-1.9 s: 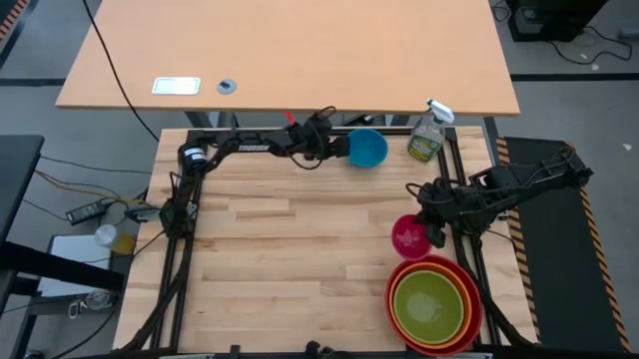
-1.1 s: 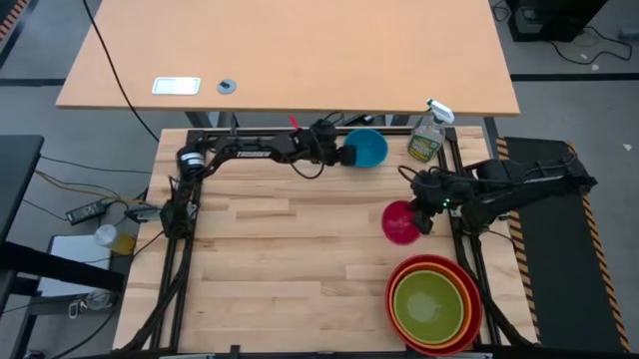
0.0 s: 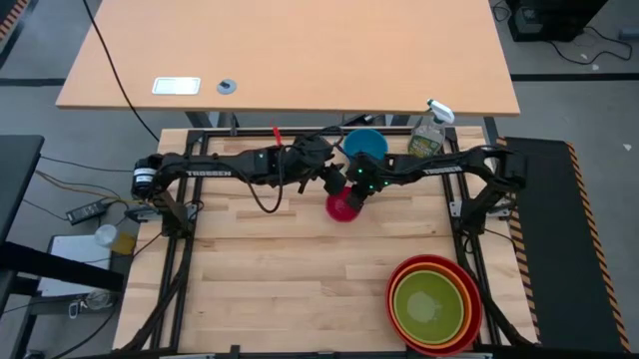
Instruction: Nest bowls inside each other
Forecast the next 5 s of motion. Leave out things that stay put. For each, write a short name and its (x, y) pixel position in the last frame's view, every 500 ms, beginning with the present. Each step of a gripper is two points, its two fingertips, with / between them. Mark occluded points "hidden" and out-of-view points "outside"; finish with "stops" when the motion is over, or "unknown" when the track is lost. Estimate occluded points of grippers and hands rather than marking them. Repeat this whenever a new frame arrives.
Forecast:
blue bowl: (365, 148) (365, 148) (366, 147) (367, 144) (369, 152) (381, 184) (408, 247) (423, 283) (428, 301) stops
robot's left gripper: (334, 155)/(342, 164) (320, 157)/(329, 167) (315, 159)/(323, 169) (314, 160)/(322, 170) (313, 160)/(321, 171) (315, 158)/(323, 168) (316, 153)/(324, 163) (314, 151)/(323, 161) (318, 150)/(326, 160) (321, 152)/(328, 163) (321, 189)/(329, 193)
robot's right gripper: (349, 195)/(351, 193) (357, 178)/(362, 171) (360, 167)/(363, 155) (362, 170)/(364, 162) (365, 170)/(365, 169) (385, 207)/(384, 206) (426, 269)/(425, 268) (445, 317)/(444, 315) (444, 329)/(441, 322) (459, 337)/(450, 319) (419, 236)/(420, 223)

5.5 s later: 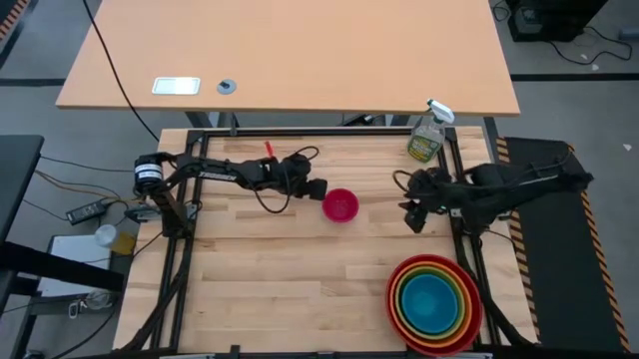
small pink bowl: (340, 205) (340, 205) (341, 205) (344, 203) (354, 204) (390, 237) (412, 270) (430, 302) (432, 306) (431, 303) (429, 301)
robot's left gripper: (316, 191)/(325, 193) (319, 201)/(327, 204) (300, 194)/(309, 201) (296, 197)/(305, 204) (296, 191)/(304, 198) (292, 177)/(302, 184) (293, 170)/(303, 176) (293, 171)/(303, 177) (293, 171)/(303, 177) (294, 175)/(304, 181) (285, 170)/(294, 177)
robot's right gripper: (400, 206)/(405, 197) (367, 202)/(374, 195) (349, 198)/(357, 190) (346, 198)/(350, 192) (353, 193)/(354, 192) (375, 222)/(374, 220) (414, 267)/(413, 265) (420, 287)/(419, 285) (422, 300)/(419, 293) (430, 287)/(426, 277) (418, 226)/(419, 219)

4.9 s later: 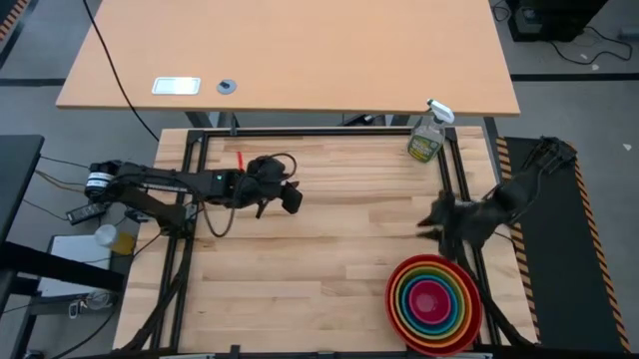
robot's left gripper: (290, 175)/(299, 182) (275, 165)/(280, 168) (261, 176)/(263, 176) (256, 186)/(256, 186) (247, 187)/(247, 187) stops
robot's right gripper: (417, 237)/(417, 228) (411, 211)/(412, 207) (394, 207)/(395, 205) (402, 194)/(402, 192) (413, 178)/(413, 176) (410, 179)/(411, 177) stops

